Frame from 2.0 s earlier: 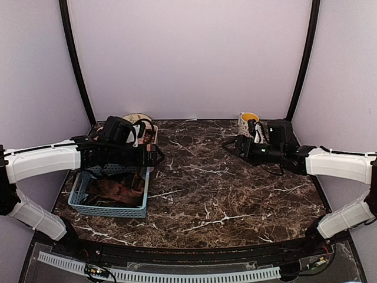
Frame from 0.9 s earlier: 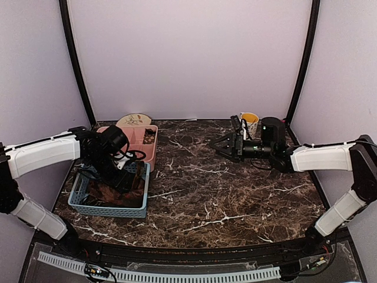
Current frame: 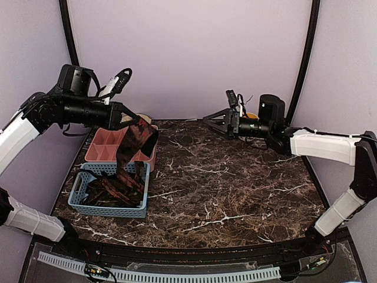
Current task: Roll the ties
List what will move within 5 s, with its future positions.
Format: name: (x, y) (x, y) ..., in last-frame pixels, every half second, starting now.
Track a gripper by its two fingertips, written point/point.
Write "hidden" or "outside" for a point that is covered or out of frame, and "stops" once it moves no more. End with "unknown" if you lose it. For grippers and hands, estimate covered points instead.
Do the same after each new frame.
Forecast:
brown and red patterned tie: (127, 154) (137, 138) (143, 135) (164, 125) (205, 85) (232, 69) (233, 89) (214, 129) (237, 134) (226, 168) (219, 180)
left gripper: (139, 119)/(138, 121) (145, 87)/(145, 90) (151, 81)/(150, 84) (154, 104)/(154, 106) (163, 152)/(163, 155) (168, 159)/(168, 162) (170, 122)/(170, 125) (194, 79)/(193, 82) (235, 84)/(235, 87) (195, 132)/(194, 136) (180, 144)/(179, 147)
right gripper: (203, 119)/(203, 121) (156, 120)/(157, 123) (145, 120)/(145, 123) (179, 94)/(179, 97) (231, 47)/(230, 50) (264, 24)/(262, 27) (265, 47)/(263, 50) (251, 88)/(250, 91) (271, 101)/(270, 104) (280, 137)/(280, 141) (285, 183)/(290, 186)

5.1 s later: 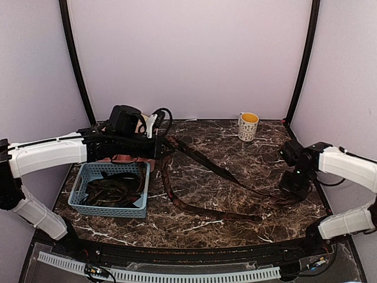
brown and red patterned tie: (217, 183) (219, 184) (216, 183) (213, 183) (210, 182) (211, 177) (214, 176) (215, 176) (215, 176) (215, 175) (213, 172)
left gripper: (176, 147)/(175, 150) (164, 149)/(163, 152) (161, 150)/(160, 153) (161, 150)/(160, 153) (161, 150)/(160, 153) (156, 148)/(155, 151) (153, 146)/(152, 149) (153, 146)/(152, 149) (153, 146)/(152, 149) (153, 145)/(152, 148) (150, 142)/(149, 145)
right gripper: (286, 195)/(292, 198) (268, 175)/(284, 180) (262, 172)/(279, 177) (259, 176)/(271, 179) (256, 179)/(264, 181) (283, 156)/(287, 157) (273, 152)/(278, 156) (253, 180)/(260, 183) (239, 216)/(247, 216) (243, 212)/(251, 212) (256, 186)/(263, 187)

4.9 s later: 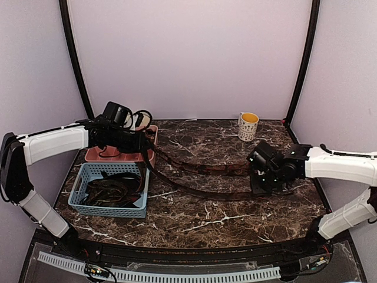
brown and red patterned tie: (215, 173) (209, 171) (207, 172) (212, 174) (215, 176) (214, 175) (214, 173) (213, 170) (212, 164) stops
blue perforated basket: (110, 190) (110, 190) (110, 190) (110, 190) (109, 191) (103, 192) stops
pink divided tray: (123, 147) (123, 147) (123, 147) (123, 147) (123, 147) (122, 148) (117, 149) (108, 147) (106, 146) stops
pile of dark ties: (114, 190) (114, 190) (114, 190) (114, 190) (112, 190) (106, 192) stops
left gripper: (153, 144)/(151, 147) (143, 136)/(141, 139) (141, 140)/(140, 143) (154, 155)/(152, 157) (161, 168)/(158, 171) (169, 156)/(166, 158) (160, 152)/(156, 153) (143, 148)/(139, 150) (139, 138)/(136, 141) (177, 135)/(171, 139) (194, 150)/(188, 154)
right gripper: (255, 195)/(262, 195) (260, 163)/(269, 164) (231, 189)/(240, 191) (232, 193)/(239, 195) (234, 197)/(240, 198) (238, 196)/(243, 196) (241, 183)/(246, 184) (238, 163)/(243, 165) (234, 162)/(239, 163) (238, 163)/(244, 164) (237, 163)/(243, 165)

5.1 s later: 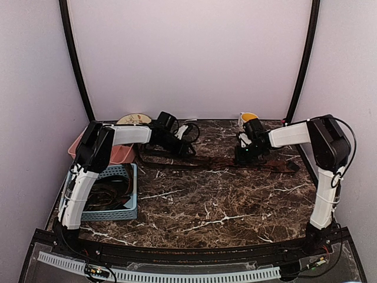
brown and red patterned tie: (212, 163) (212, 182) (212, 190) (213, 191) (213, 192) (212, 192) (209, 194) stops
left gripper: (196, 154)/(190, 157) (180, 174)/(171, 177) (194, 186)/(186, 189) (218, 193)/(210, 197) (222, 199)/(213, 202) (220, 199)/(212, 202) (218, 198)/(211, 202) (216, 199)/(211, 202) (216, 200)/(210, 202) (217, 193)/(212, 196) (219, 181)/(215, 184)
right gripper: (236, 163)/(242, 165) (231, 180)/(237, 182) (228, 188)/(234, 190) (233, 184)/(240, 187) (243, 185)/(249, 188) (243, 194)/(249, 197) (235, 199)/(241, 201) (239, 198)/(244, 200) (240, 198)/(246, 200) (237, 190)/(242, 194) (230, 177)/(235, 182)

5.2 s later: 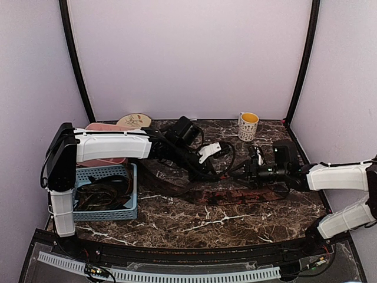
left gripper: (220, 177)/(216, 180) (217, 179)/(213, 183) (216, 175)/(213, 179) (216, 194)/(211, 196) (215, 200)/(209, 201) (216, 200)/(210, 202) (217, 200)/(211, 202) (218, 200)/(212, 202) (221, 200)/(215, 202) (224, 199)/(217, 201) (225, 199)/(218, 201)
right gripper: (228, 173)/(232, 179) (224, 174)/(227, 177) (220, 176)/(222, 179) (237, 178)/(241, 183) (241, 184)/(247, 189) (242, 189)/(247, 193) (241, 193)/(247, 197) stops

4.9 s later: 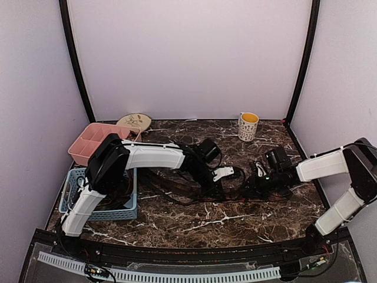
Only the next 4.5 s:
brown and red patterned tie: (206, 193) (208, 193) (209, 192) (210, 189) (211, 187) (211, 186) (226, 183) (237, 183) (240, 184) (240, 184)
left gripper: (225, 199)/(218, 201) (226, 199)/(218, 201) (225, 199)/(217, 201) (222, 195)/(214, 197) (214, 186)/(205, 189) (202, 173)/(192, 177) (197, 172)/(185, 176) (191, 179)/(178, 182) (184, 192)/(171, 194) (184, 192)/(172, 194)
right gripper: (240, 194)/(246, 197) (238, 193)/(244, 196) (241, 193)/(247, 196) (259, 190)/(267, 196) (257, 189)/(265, 194) (239, 189)/(246, 192) (269, 186)/(276, 191) (267, 171)/(276, 177) (236, 167)/(243, 171) (213, 172)/(220, 175)

